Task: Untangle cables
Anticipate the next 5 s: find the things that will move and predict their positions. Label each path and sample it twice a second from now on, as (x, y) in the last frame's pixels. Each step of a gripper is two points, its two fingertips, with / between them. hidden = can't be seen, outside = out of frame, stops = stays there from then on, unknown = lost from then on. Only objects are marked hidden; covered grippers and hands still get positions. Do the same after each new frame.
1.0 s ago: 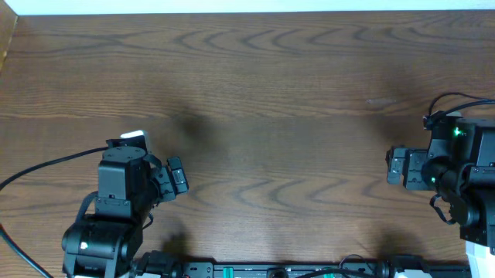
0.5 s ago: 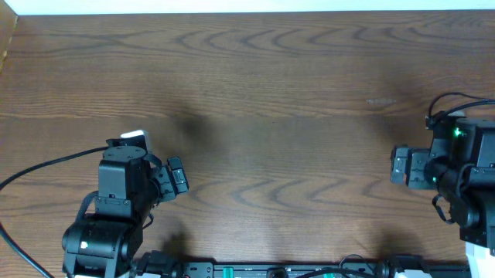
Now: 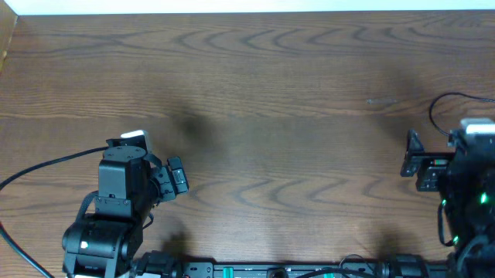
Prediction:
robot's left gripper: (137, 169)/(180, 161) (137, 170)/(180, 161) (137, 170)/(180, 161) (137, 170)/(180, 161) (137, 170)/(180, 161) (137, 170)/(180, 161) (126, 171)/(166, 160) (131, 161)/(169, 152) (130, 158)/(169, 151) (137, 160)/(176, 155) (137, 160)/(176, 155)
robot's right gripper: (409, 130)/(468, 130) (388, 143)/(440, 141) (376, 149)/(424, 146) (366, 157)/(411, 152) stops

